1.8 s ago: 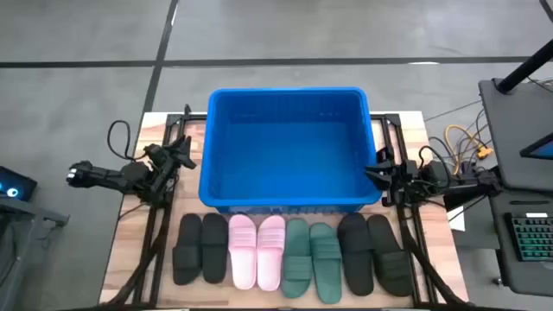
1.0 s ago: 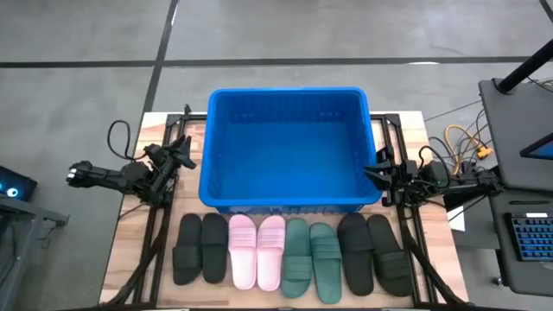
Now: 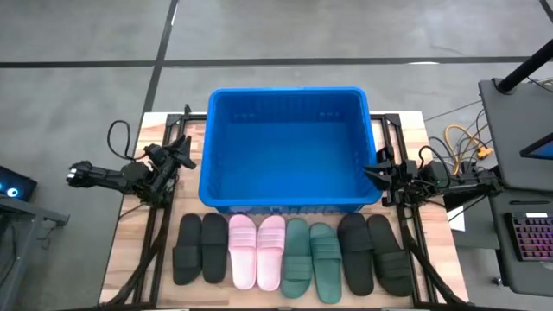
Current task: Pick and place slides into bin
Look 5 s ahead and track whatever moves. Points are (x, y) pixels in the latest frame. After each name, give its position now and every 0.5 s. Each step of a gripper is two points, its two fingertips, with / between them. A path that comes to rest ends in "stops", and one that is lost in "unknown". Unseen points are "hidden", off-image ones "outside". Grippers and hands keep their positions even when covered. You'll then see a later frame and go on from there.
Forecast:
robot's left gripper: (185, 136)/(189, 137) (185, 136)/(189, 137) (185, 136)/(189, 137) (192, 139)/(196, 141) (205, 151)/(208, 156) (211, 163)/(211, 168) (201, 148)/(201, 153) (196, 140)/(197, 147) (188, 136)/(185, 147) (186, 131)/(184, 141) (191, 130)/(192, 139)
robot's right gripper: (365, 172)/(364, 168) (365, 171)/(364, 168) (365, 171)/(364, 168) (365, 171)/(364, 168) (365, 171)/(364, 168) (365, 171)/(365, 168) (372, 162)/(370, 159) (371, 155)/(369, 149) (367, 164)/(364, 154) (378, 187)/(371, 179) (393, 209)/(388, 202)

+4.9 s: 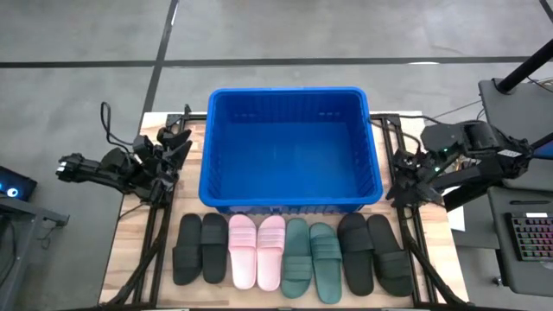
robot's right gripper: (391, 208)/(386, 201) (398, 213)/(393, 206) (407, 232)/(403, 223) (397, 245)/(392, 235) (397, 262)/(393, 252) (395, 264)/(391, 253) (395, 266)/(392, 257) (394, 264)/(392, 257) (394, 262)/(394, 261) (397, 267)/(397, 267) (398, 271)/(398, 271)

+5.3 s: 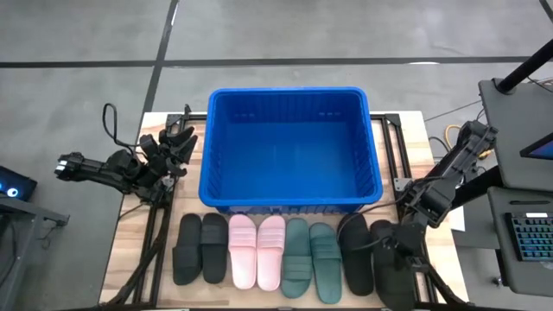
black slide sandal: (392, 265) (384, 262) (372, 255) (362, 238) (352, 212) (340, 177) (331, 155) (335, 133) (331, 120) (334, 118) (337, 129)
robot's right gripper: (398, 272)/(398, 272) (390, 268)/(390, 268) (381, 258)/(381, 257) (370, 246)/(370, 246) (360, 218)/(360, 218) (348, 181)/(348, 181) (334, 155)/(334, 155) (337, 131)/(337, 131) (332, 119)/(332, 119) (332, 117)/(332, 117) (336, 129)/(336, 129)

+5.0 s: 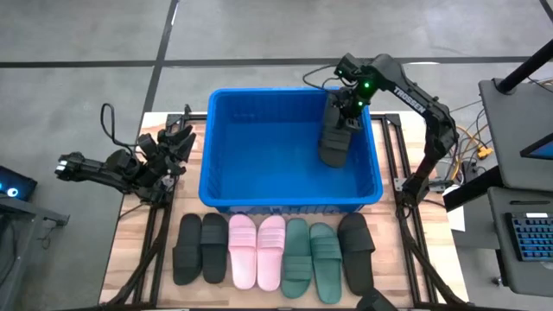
black slide sandal: (337, 128) (343, 138) (344, 139) (343, 141) (343, 141) (342, 143) (341, 147) (340, 151) stops
robot's right gripper: (336, 128)/(336, 128) (343, 138)/(343, 138) (342, 141)/(342, 141) (341, 143)/(341, 143) (341, 141)/(341, 141) (340, 143)/(340, 143) (341, 143)/(341, 143) (341, 142)/(341, 140) (331, 132)/(331, 130) (331, 122)/(331, 120) (345, 131)/(345, 127)

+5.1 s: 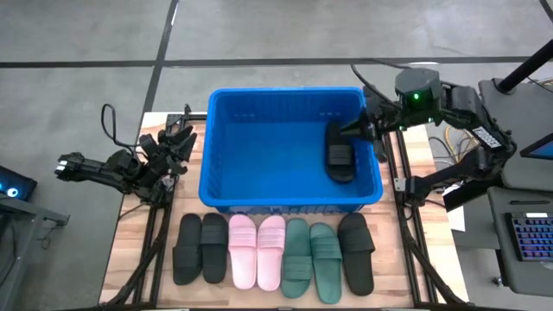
robot's right gripper: (340, 136)/(339, 132) (343, 183)/(342, 180) (353, 218)/(352, 214) (350, 242)/(351, 237) (357, 261)/(360, 248) (361, 265)/(362, 254) (358, 261)/(359, 251) (360, 255)/(361, 245) (359, 249)/(361, 241) (357, 251)/(359, 243) (359, 248)/(359, 247)

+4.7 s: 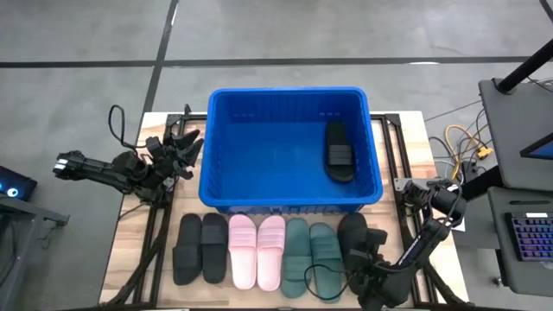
black slide sandal: (356, 253) (358, 254) (358, 263) (344, 272) (330, 274) (316, 251) (311, 194) (314, 153) (324, 136) (332, 134) (339, 140)
robot's right gripper: (357, 249)/(359, 243) (360, 249)/(360, 248) (361, 253)/(361, 253) (355, 266)/(355, 266) (335, 261)/(335, 261) (319, 232)/(319, 232) (319, 172)/(319, 172) (320, 127)/(320, 127) (331, 111)/(331, 111) (334, 117)/(334, 117) (338, 123)/(338, 123)

